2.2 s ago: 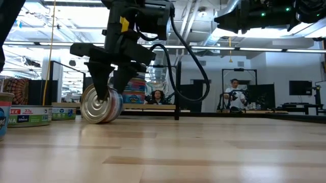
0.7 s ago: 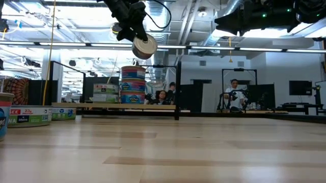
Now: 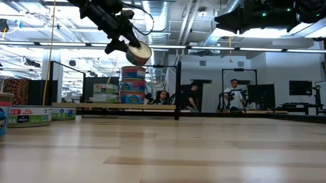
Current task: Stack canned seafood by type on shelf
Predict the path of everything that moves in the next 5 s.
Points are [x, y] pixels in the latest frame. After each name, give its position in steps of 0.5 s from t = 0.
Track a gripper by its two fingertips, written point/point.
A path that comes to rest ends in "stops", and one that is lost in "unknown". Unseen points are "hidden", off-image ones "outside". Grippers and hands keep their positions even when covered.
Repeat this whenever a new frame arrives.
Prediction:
blue and pink seafood can: [139, 54] [138, 56] [138, 57] [137, 58] [135, 60] stops
robot's left gripper: [135, 54]/[140, 47] [134, 57]/[140, 49] [133, 59]/[140, 50] [130, 59]/[138, 48] [129, 51]/[136, 43] [120, 35]/[114, 35] [71, 52]/[49, 46] [49, 82]/[9, 77] [45, 89]/[13, 90] [49, 99]/[24, 106] [10, 82]/outside
robot's right gripper: [214, 21]/[216, 27] [214, 20]/[216, 26] [214, 20]/[216, 26] [214, 20]/[216, 26] [214, 20]/[216, 26] [215, 22]/[216, 28] [214, 19]/[215, 28] [211, 1]/[207, 15] outside/[203, 12] stops

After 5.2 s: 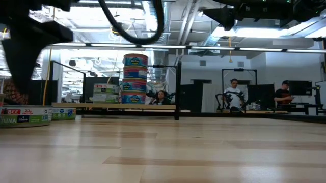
blue and pink seafood can: [0, 113] [76, 117] [93, 116] [114, 115] [129, 111] [124, 102] [137, 103] [139, 103] [140, 103] [137, 103] [130, 64]
robot's left gripper: [15, 93]/outside [116, 66]/[110, 76] [89, 88]/[62, 96] [108, 107]/[104, 111] [108, 117]/[108, 117] [100, 103]/[100, 103] [131, 24]/[132, 7] [130, 49]/[147, 37] [137, 84]/[160, 82] [135, 94]/[150, 99] [125, 59]/[130, 62]
robot's right gripper: outside/[203, 12] [207, 0]/[203, 16] [207, 1]/[203, 17] [207, 1]/[203, 16] [207, 1]/[203, 17] [207, 1]/[203, 17] [207, 3]/[203, 19] [207, 10]/[203, 25] stops

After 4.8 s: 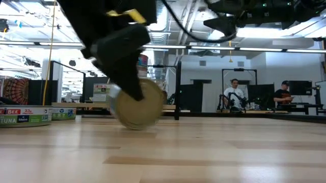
blue and pink seafood can: [136, 103] [128, 43] [130, 35] [135, 38] [139, 44] [139, 44] [138, 45] [138, 46] [137, 47] [135, 48] [136, 49]
robot's left gripper: [132, 93]/[140, 99] [128, 21]/[129, 29] [127, 30]/[123, 38] [137, 35]/[133, 42] [141, 38]/[137, 45] [141, 40]/[136, 46] [140, 42]/[134, 48] [141, 43]/[134, 50] [141, 40]/[132, 49] [136, 43]/[127, 51] [133, 32]/[123, 42]
robot's right gripper: [207, 9]/[203, 24] [207, 9]/[203, 24] [207, 8]/[203, 23] [205, 16]/[204, 28] [210, 15]/[209, 28] [211, 15]/[210, 27] [212, 13]/[209, 26] [211, 13]/[209, 26] [212, 13]/[209, 26] stops

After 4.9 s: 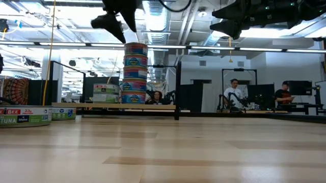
blue and pink seafood can: hidden hidden hidden hidden hidden hidden [77, 114] [142, 115] [161, 116] [161, 116] [170, 115]
robot's left gripper: [135, 34]/[125, 44] [99, 33]/[84, 31] [41, 89]/[16, 97] [23, 86]/outside outside outside [58, 95]/[18, 120] [136, 98]/[125, 120] [146, 82]/[134, 99] [150, 93]/[123, 111] [157, 109]/[149, 119]
robot's right gripper: [212, 15]/[209, 27] [211, 17]/[210, 29] [212, 9]/[209, 23] [214, 6]/[209, 21] [214, 1]/[209, 15] [213, 2]/[208, 17] [214, 0]/[208, 15] [214, 2]/[208, 16] [215, 3]/[209, 17] outside/[212, 13] outside/[212, 13]

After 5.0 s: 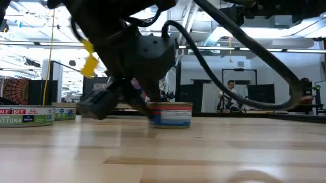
blue and pink seafood can: [170, 115] [172, 113] [160, 109] [149, 106] [144, 103] [146, 104] [147, 104] [144, 69] [153, 31] [145, 26] [141, 29]
robot's left gripper: [157, 109]/[149, 119] [155, 114]/[154, 115] [144, 117]/[144, 117] [165, 68]/[164, 67] [165, 82]/[156, 81] [161, 90]/[143, 85] [149, 104]/[134, 101] [149, 69]/[141, 64] [151, 31]/[153, 24] [141, 30]/[143, 22] [135, 38]/[138, 30]
robot's right gripper: outside/[212, 13] outside/[212, 13] outside/[212, 13] outside/[212, 13] [217, 13]/[212, 25] [217, 21]/[214, 32] [227, 6]/[223, 19] [229, 9]/[227, 19] stops

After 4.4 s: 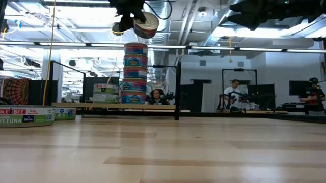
blue and pink seafood can: [146, 25] [142, 28] [137, 31] [135, 32] [135, 33] [136, 34] [137, 35] stops
robot's left gripper: [143, 29]/[145, 21] [135, 36]/[138, 28] [133, 44]/[137, 33] [134, 45]/[139, 32] [135, 40]/[138, 31] [138, 36]/[140, 27] [140, 42]/[142, 32] [138, 46]/[143, 31] [136, 46]/[141, 32] [140, 33]/[142, 20] [153, 2]/outside
robot's right gripper: [229, 9]/[227, 19] [229, 9]/[227, 19] [229, 9]/[227, 19] [229, 9]/[227, 19] [229, 8]/[227, 18] [224, 10]/[223, 20] [224, 11]/[223, 21] [224, 11]/[223, 21] [224, 11]/[223, 21] [224, 11]/[223, 21] [224, 14]/[223, 23]

